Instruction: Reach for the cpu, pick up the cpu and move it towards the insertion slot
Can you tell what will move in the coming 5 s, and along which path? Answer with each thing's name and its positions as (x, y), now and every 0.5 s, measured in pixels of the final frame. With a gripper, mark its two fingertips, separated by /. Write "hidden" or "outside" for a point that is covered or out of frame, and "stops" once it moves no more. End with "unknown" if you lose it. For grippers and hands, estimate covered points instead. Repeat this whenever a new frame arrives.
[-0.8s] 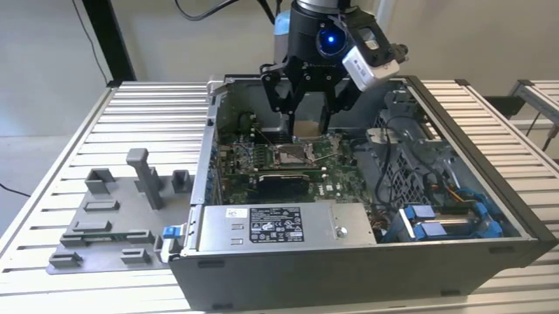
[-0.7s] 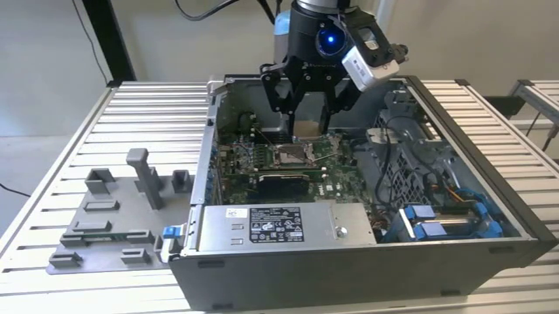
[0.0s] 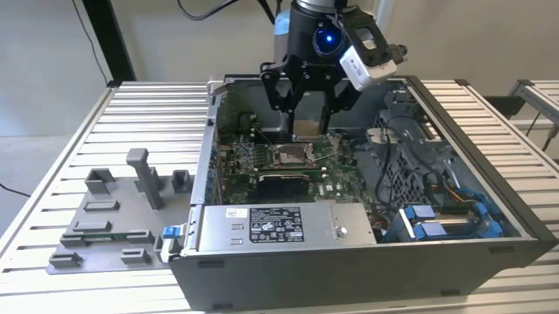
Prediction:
square CPU chip: (306, 128) (305, 124) (304, 121) (303, 118) (302, 115) (302, 112) (301, 112) (299, 112) (299, 112) (298, 109) (297, 106)
gripper: (310, 128)/(310, 128) (309, 125)/(309, 125) (308, 121)/(308, 121) (307, 117)/(307, 117) (306, 114)/(306, 114) (305, 112)/(305, 112) (304, 112)/(304, 112) (303, 112)/(303, 112) (303, 112)/(303, 112) (302, 109)/(302, 109) (301, 106)/(301, 106)

